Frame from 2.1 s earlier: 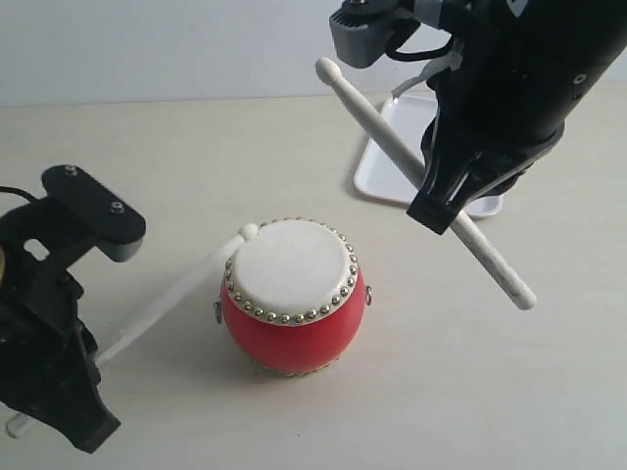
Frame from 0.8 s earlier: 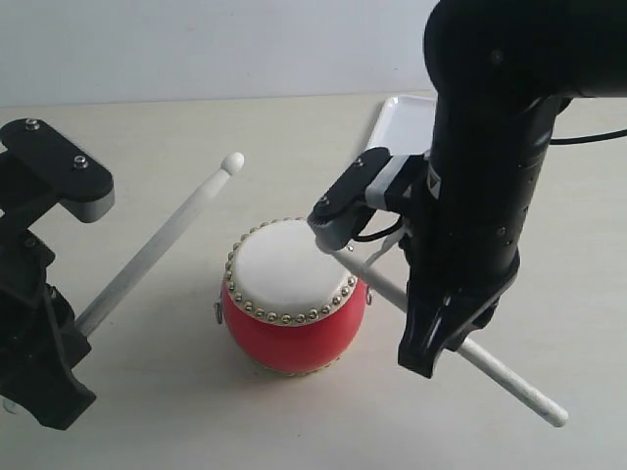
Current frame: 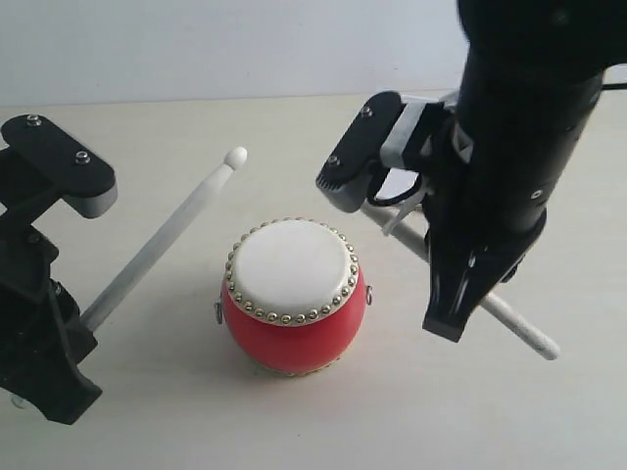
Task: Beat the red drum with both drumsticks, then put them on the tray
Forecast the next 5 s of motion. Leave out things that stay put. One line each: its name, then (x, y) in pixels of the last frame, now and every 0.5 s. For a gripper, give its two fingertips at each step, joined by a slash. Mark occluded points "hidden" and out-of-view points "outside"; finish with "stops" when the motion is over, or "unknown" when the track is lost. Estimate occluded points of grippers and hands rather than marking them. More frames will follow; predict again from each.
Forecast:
white drumstick: (127, 278) (146, 303) (150, 292) (141, 250) (153, 223) (157, 164) (146, 110) (148, 78) (149, 57) stops
white drumstick: (447, 264) (455, 252) (452, 278) (444, 296) (465, 217) (483, 149) (475, 116) (470, 109) (465, 111) (466, 127) (467, 142)
robot's left gripper: (72, 339)/(88, 356) (111, 388)/(125, 405) (91, 340)/(106, 358) (85, 333)/(102, 351) (107, 304)/(123, 321) (121, 251)/(137, 269) (76, 168)/(95, 180) (110, 108)/(128, 119) (126, 113)/(143, 123) stops
robot's right gripper: (456, 293)/(463, 274) (466, 272)/(474, 252) (466, 277)/(473, 257) (457, 348)/(462, 330) (483, 248)/(491, 228) (493, 179)/(508, 170) (445, 102)/(458, 103) (461, 114)/(472, 116) (457, 126)/(468, 128) (461, 134)/(472, 138) (464, 145)/(475, 149)

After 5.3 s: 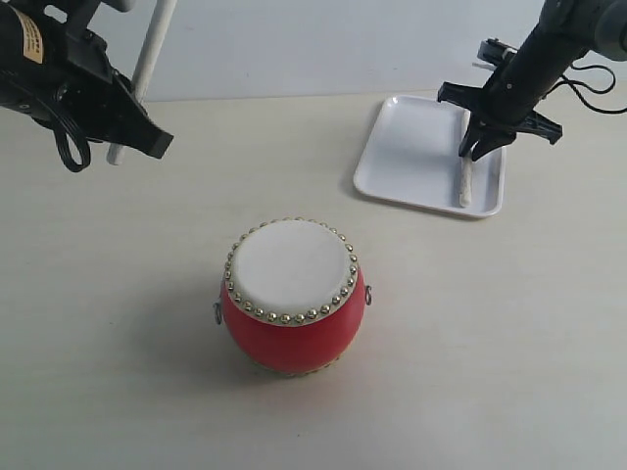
white drumstick: (149, 56) (150, 54) (152, 52) (165, 44) (207, 41) (201, 38) (191, 59) (189, 65) (198, 72) (213, 83) (231, 80)
robot's left gripper: (127, 111)/(144, 122) (128, 111)/(144, 121) (128, 110)/(145, 121) (146, 96)/(163, 105) (212, 79)/(227, 85) (215, 74)/(225, 76) (209, 112)/(212, 114) (209, 112)/(212, 115) (211, 123)/(215, 125) (229, 129)/(232, 132) (227, 123)/(236, 129)
robot's right gripper: (463, 152)/(473, 156) (454, 146)/(481, 157) (456, 105)/(494, 117) (463, 56)/(503, 63) (404, 54)/(430, 64) (366, 74)/(382, 85) (261, 67)/(279, 74) (230, 39)/(248, 40) (169, 75)/(187, 66) (176, 71)/(182, 69) (176, 70)/(182, 70)

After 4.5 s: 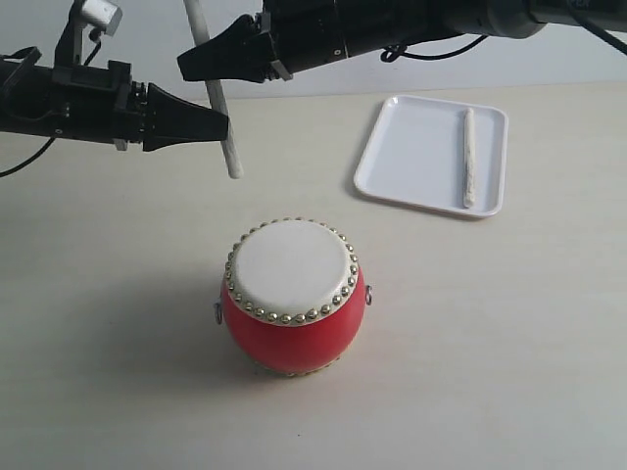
white drumstick: (213, 83) (231, 80) (328, 66) (429, 91) (421, 113) (427, 136) (433, 138) (397, 142) (389, 146) stops
robot's left gripper: (229, 129)/(232, 132) (227, 123)/(236, 129) (168, 105)/(170, 103) (145, 108)/(145, 108) (177, 124)/(177, 124) (173, 122)/(174, 122) (173, 122)/(174, 122) (173, 122)/(174, 122) (170, 120)/(171, 120) (167, 102)/(167, 102) (135, 58)/(135, 59)
robot's right gripper: (176, 71)/(182, 69) (176, 70)/(182, 70) (340, 39)/(349, 43) (414, 106)/(424, 110) (408, 120)/(418, 125) (414, 142)/(424, 146) (421, 142)/(432, 146) (412, 138)/(442, 148) (423, 105)/(439, 109) (425, 99)/(425, 99) (413, 62)/(414, 63)

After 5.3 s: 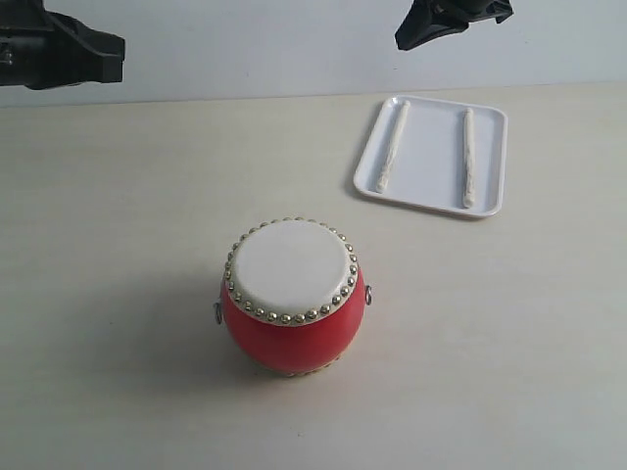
robot's left gripper: (122, 48)/(122, 48) (119, 50)/(120, 50) (119, 50)/(120, 50) (128, 102)/(128, 103) (71, 33)/(71, 33) outside outside outside outside outside outside
robot's right gripper: (399, 45)/(400, 45) (425, 61)/(425, 61) (451, 86)/(452, 86) stops

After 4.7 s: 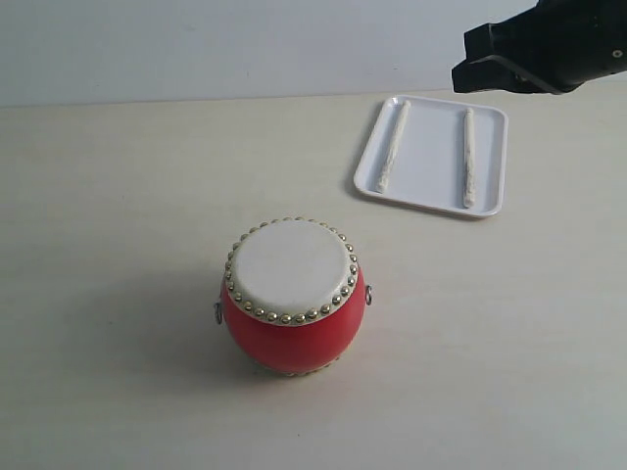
robot's right gripper: (451, 84)/(452, 84) (451, 84)/(452, 84) (468, 64)/(468, 64) (552, 40)/(553, 40) outside outside outside outside outside outside outside

